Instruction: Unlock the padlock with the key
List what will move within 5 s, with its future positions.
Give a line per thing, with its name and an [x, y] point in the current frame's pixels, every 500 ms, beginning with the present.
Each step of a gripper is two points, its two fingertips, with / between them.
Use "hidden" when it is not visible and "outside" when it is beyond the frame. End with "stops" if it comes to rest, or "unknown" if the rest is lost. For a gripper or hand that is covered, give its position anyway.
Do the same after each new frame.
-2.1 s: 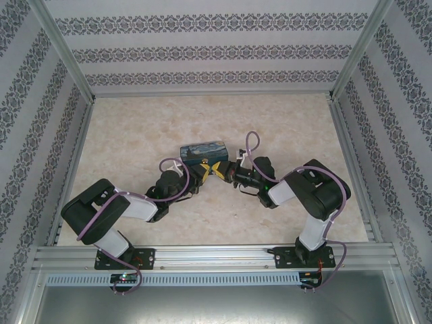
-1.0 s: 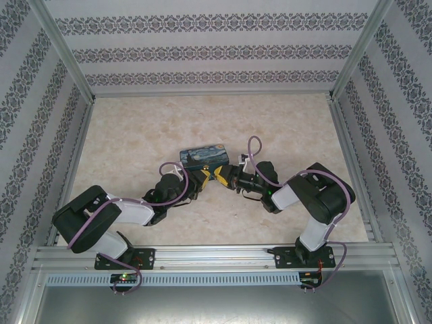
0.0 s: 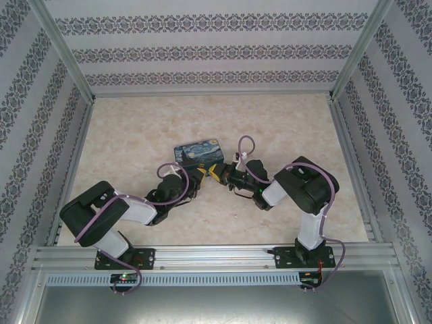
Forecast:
Starry Night tin box: [199, 157] [207, 162] [209, 164] [209, 166] [209, 167] [209, 166] [207, 165] [208, 166] [208, 168] [208, 169] [207, 164]
small blue padlock: [207, 172] [214, 178] [215, 181] [214, 183] [213, 186] hidden hidden hidden [212, 187] [213, 190] [214, 184]
small silver key: hidden [217, 184] [217, 186] hidden hidden hidden hidden hidden hidden [214, 197] [214, 193]
robot's left gripper: [205, 173]/[205, 173] [210, 181]/[210, 180] [210, 182]/[210, 182] [211, 183]/[211, 182] [210, 184]/[211, 184] [210, 184]/[210, 183] [209, 183]/[209, 182] [210, 182]/[210, 182] [206, 190]/[207, 190] [202, 196]/[210, 189] [191, 184]/[206, 171]
robot's right gripper: [209, 168]/[210, 169] [218, 172]/[220, 179] [223, 180]/[227, 186] [221, 190]/[233, 184] [222, 199]/[232, 190] [214, 192]/[223, 183] [215, 185]/[221, 180] [215, 185]/[216, 184] [218, 182]/[231, 178] [214, 188]/[225, 190] [213, 167]/[223, 171]

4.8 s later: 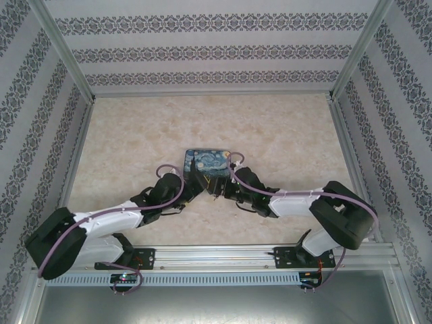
Starry Night tin box: [208, 167] [205, 159] [205, 159] [205, 159] [206, 159] [206, 158] [208, 156] [211, 153] [213, 150] stops
small blue padlock: [215, 188] [213, 177] [213, 178] [213, 178] [212, 178] [212, 177] [216, 174] [222, 167] [225, 162] [229, 148] [247, 152]
small silver key: [215, 198] [211, 186] [211, 187] [211, 187] [210, 187] [210, 187] [213, 183] [219, 173] [222, 169] [226, 155] [243, 156]
robot's left gripper: [193, 195]/[207, 183] [183, 167]/[200, 155] [181, 167]/[202, 160] [180, 166]/[201, 160] [179, 167]/[200, 161] [177, 168]/[200, 167] [178, 167]/[201, 166] [182, 165]/[204, 164] [185, 164]/[208, 163] [188, 161]/[211, 161] [188, 161]/[210, 160]
robot's right gripper: [210, 183]/[221, 186] [215, 166]/[224, 169] [211, 180]/[218, 181] [210, 178]/[215, 178] [213, 178]/[213, 178] [215, 177]/[215, 178] [218, 173]/[218, 173] [222, 166]/[222, 166] [230, 162]/[230, 162] [231, 147]/[231, 147] [249, 154]/[250, 155]

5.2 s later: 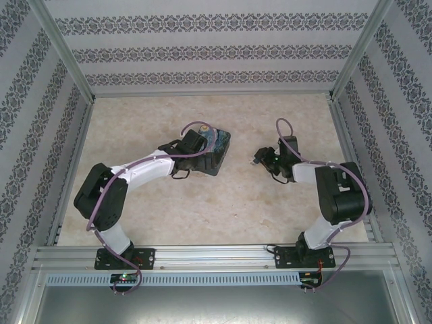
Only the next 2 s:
robot's left gripper: [187, 163]/[209, 163] [166, 153]/[190, 150] [122, 153]/[147, 150] [123, 159]/[146, 157] [126, 155]/[149, 154]
robot's right gripper: [257, 155]/[262, 161] [283, 141]/[294, 157] [295, 147]/[317, 155] [283, 151]/[306, 154] [281, 148]/[304, 149]

